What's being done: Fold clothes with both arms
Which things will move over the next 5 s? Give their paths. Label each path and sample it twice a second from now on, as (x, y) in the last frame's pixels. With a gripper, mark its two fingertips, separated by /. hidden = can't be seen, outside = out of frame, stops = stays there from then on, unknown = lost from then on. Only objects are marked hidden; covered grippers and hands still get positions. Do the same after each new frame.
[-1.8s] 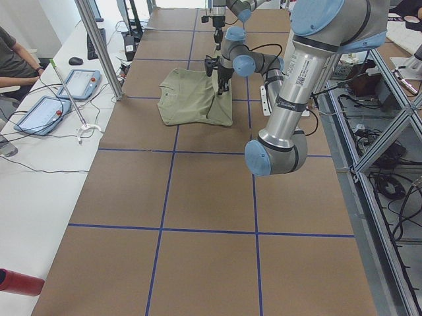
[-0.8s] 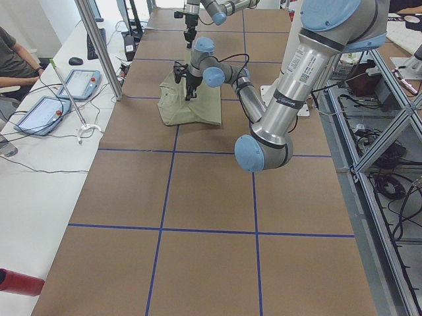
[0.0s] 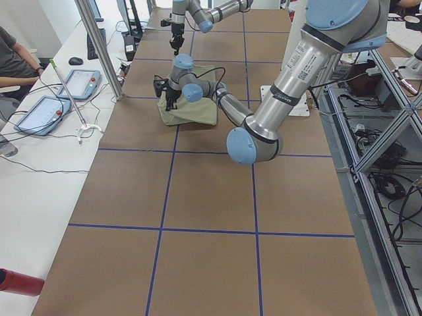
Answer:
robot's left gripper: (166, 113)/(166, 113) (164, 119)/(164, 118) (163, 117)/(162, 116) (163, 116)/(162, 116) (164, 119)/(161, 110) (165, 118)/(161, 105) (166, 115)/(162, 102) stops
robot's right gripper: (176, 57)/(176, 57) (174, 60)/(175, 60) (173, 61)/(173, 61) (172, 62)/(172, 62) (169, 63)/(174, 60) (182, 64)/(188, 61) (203, 67)/(207, 64) (208, 70)/(212, 66) (209, 72)/(213, 68) (210, 72)/(211, 71) (218, 65)/(219, 65)

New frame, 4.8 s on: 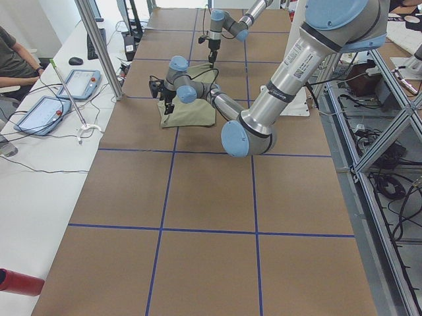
olive green shirt: (188, 96) (205, 89) (222, 83) (230, 80) stops
robot's left gripper: (166, 114)/(162, 101) (166, 111)/(162, 98) (170, 110)/(166, 97) (172, 109)/(168, 96) (190, 107)/(186, 94) (223, 107)/(217, 95) (230, 108)/(222, 98) (229, 110)/(222, 100) (229, 110)/(222, 101) (228, 107)/(226, 105) (222, 106)/(221, 106)
robot's right gripper: (212, 69)/(212, 68) (231, 62)/(232, 61) (255, 60)/(255, 60) (269, 60)/(268, 58) (248, 54)/(249, 51) (226, 42)/(229, 41) (221, 40)/(225, 39) stops

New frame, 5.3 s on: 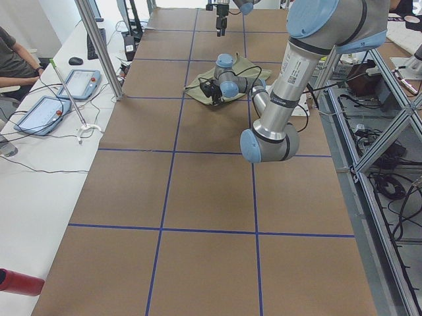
olive green shirt: (228, 80) (215, 87) (203, 92) (191, 95) (186, 97) stops
robot's left gripper: (209, 104)/(209, 103) (189, 106)/(189, 105) (170, 106)/(169, 106) (150, 100)/(150, 99) (145, 100)/(144, 96) (146, 100)/(145, 87) (165, 104)/(163, 90) (183, 102)/(183, 87) (188, 102)/(187, 88) stops
robot's right gripper: (219, 38)/(223, 37) (216, 36)/(220, 36) (213, 36)/(218, 36) (211, 38)/(216, 37) (210, 38)/(215, 37) (210, 43)/(215, 41) (209, 56)/(212, 51) (209, 76)/(209, 67) (216, 86)/(213, 77) stops

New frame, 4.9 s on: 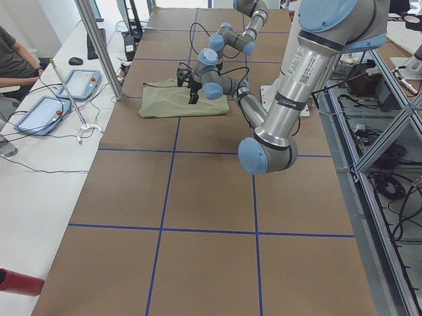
robot's left gripper: (190, 103)/(189, 89) (191, 103)/(190, 88) (194, 101)/(193, 87) (194, 100)/(193, 86) (194, 97)/(193, 82) (195, 91)/(194, 76) (195, 89)/(195, 73) (195, 87)/(195, 72) (195, 86)/(195, 71) (194, 86)/(194, 71) (202, 89)/(200, 74)
robot's right gripper: (218, 86)/(215, 75) (217, 83)/(214, 73) (213, 74)/(211, 64) (207, 73)/(204, 63) (197, 82)/(194, 73) (190, 86)/(188, 76) (186, 84)/(183, 75) (185, 83)/(182, 74) (183, 79)/(180, 69) (179, 75)/(176, 66) (181, 72)/(178, 64)

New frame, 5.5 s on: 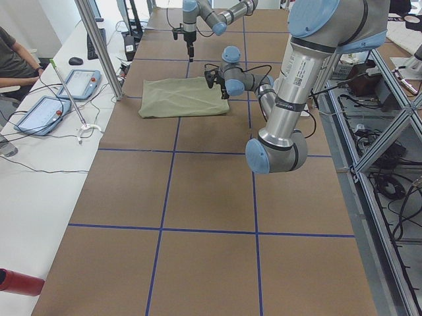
robot's left gripper: (222, 98)/(217, 85) (233, 107)/(226, 96) (229, 112)/(221, 102) (227, 114)/(220, 105) (226, 113)/(220, 106) (224, 113)/(219, 107) (224, 113)/(220, 108) (224, 112)/(222, 109) (225, 108)/(224, 107) (226, 103)/(226, 102) (226, 102)/(226, 102)
robot's right gripper: (192, 63)/(190, 56) (195, 60)/(195, 53) (196, 59)/(195, 53) (196, 59)/(195, 53) (196, 59)/(195, 53) (196, 59)/(195, 53) (196, 59)/(195, 53) (196, 59)/(195, 53) (198, 60)/(198, 54) (209, 72)/(212, 65) (221, 79)/(226, 73)

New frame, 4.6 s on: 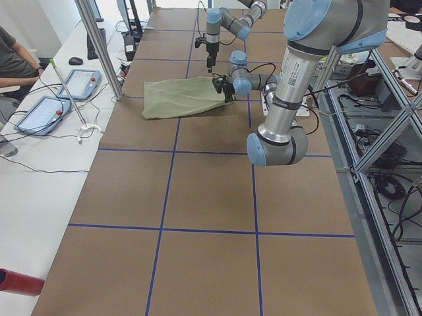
olive green shirt: (185, 97) (185, 97) (185, 97) (185, 97) (185, 97) (186, 97) (186, 97) (186, 97) (191, 97) (197, 97) (204, 97)
robot's left gripper: (226, 102)/(226, 102) (226, 102)/(226, 101) (226, 102)/(226, 101) (226, 102)/(226, 101) (226, 101)/(226, 100) (226, 101)/(226, 101) (226, 101)/(226, 101) (226, 102)/(226, 101) (226, 102)/(226, 101) (228, 102)/(228, 101) (245, 98)/(245, 98)
robot's right gripper: (213, 76)/(217, 69) (223, 81)/(229, 74) (223, 85)/(230, 78) (223, 86)/(230, 79) (224, 87)/(230, 80) (224, 87)/(230, 80) (225, 87)/(229, 82) (226, 86)/(228, 83) (226, 84)/(226, 84) (227, 81)/(227, 81) (242, 81)/(242, 80)

